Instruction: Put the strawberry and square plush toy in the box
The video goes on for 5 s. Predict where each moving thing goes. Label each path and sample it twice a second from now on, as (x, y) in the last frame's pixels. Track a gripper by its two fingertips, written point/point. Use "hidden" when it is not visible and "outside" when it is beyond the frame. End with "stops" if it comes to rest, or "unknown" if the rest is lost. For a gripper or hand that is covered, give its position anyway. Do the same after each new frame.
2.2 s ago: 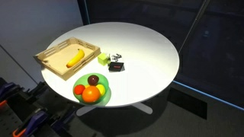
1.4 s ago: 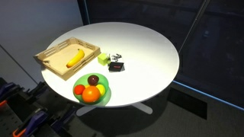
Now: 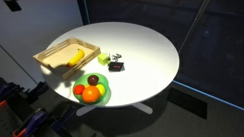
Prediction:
gripper: (16, 11)/(15, 2) (36, 26)/(36, 13) (56, 37)/(55, 24) (70, 48)/(69, 36) (75, 55)/(73, 42) (75, 55)/(74, 42) (73, 62)/(73, 49) (73, 75)/(77, 60) (77, 86)/(82, 70) (79, 92)/(83, 76) (80, 92)/(83, 77)

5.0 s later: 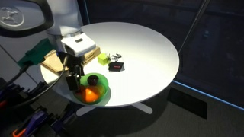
red strawberry: (79, 90) (79, 90) (79, 90) (79, 90) (79, 90) (80, 90) (80, 87) (79, 80) (78, 67) (73, 55) (66, 49)
gripper: (80, 92)/(83, 77) (78, 93)/(81, 78) (78, 94)/(82, 79) (79, 96)/(82, 80) (79, 97)/(82, 82) (80, 96)/(82, 86) (81, 93)/(82, 84) (80, 86)/(81, 78) (79, 72)/(79, 64) (76, 59)/(74, 53) (69, 52)/(66, 47)

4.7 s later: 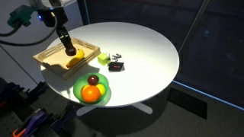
red strawberry: (71, 52) (64, 48) (62, 47) (62, 47) (58, 44) (54, 41) (54, 42) (55, 46) (58, 49) (60, 51) (61, 53)
gripper: (74, 55)/(72, 50) (67, 51)/(64, 46) (66, 50)/(63, 45) (66, 51)/(62, 46) (62, 47)/(57, 43) (59, 43)/(54, 40) (58, 44)/(52, 41) (59, 48)/(53, 45) (61, 51)/(56, 49) (64, 53)/(59, 51) (65, 54)/(60, 52)

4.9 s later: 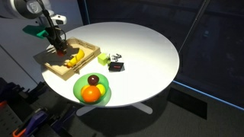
red strawberry: (61, 53) (62, 54) (65, 57) stops
gripper: (65, 54)/(60, 52) (66, 55)/(61, 52) (68, 54)/(59, 51) (68, 53)/(59, 49) (68, 49)/(58, 45) (66, 44)/(57, 40) (69, 44)/(63, 39) (75, 46)/(71, 40) (83, 48)/(80, 41) (90, 52)/(87, 44) (92, 54)/(91, 45)

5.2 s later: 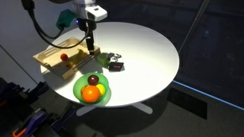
gripper: (92, 54)/(91, 45) (92, 54)/(91, 45) (93, 56)/(92, 46) (97, 59)/(98, 49) (102, 60)/(104, 50) (108, 59)/(110, 50) (112, 61)/(113, 52) (114, 62)/(115, 53) (114, 63)/(115, 54) (114, 63)/(115, 57) (115, 61)/(115, 58)

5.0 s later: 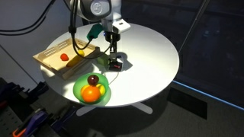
black and white plush cube: (115, 63) (112, 56) (105, 51) (99, 45) (91, 38) (79, 35) (72, 37) (67, 39) (65, 43) (70, 49) (70, 52)
gripper: (115, 61)/(115, 58) (111, 54)/(111, 53) (104, 49)/(104, 48) (99, 43)/(98, 42) (90, 36)/(89, 34) (78, 32)/(76, 31) (68, 35)/(67, 34) (65, 37)/(64, 36) (64, 41)/(63, 40) (68, 47)/(67, 46) (69, 51)/(68, 49)

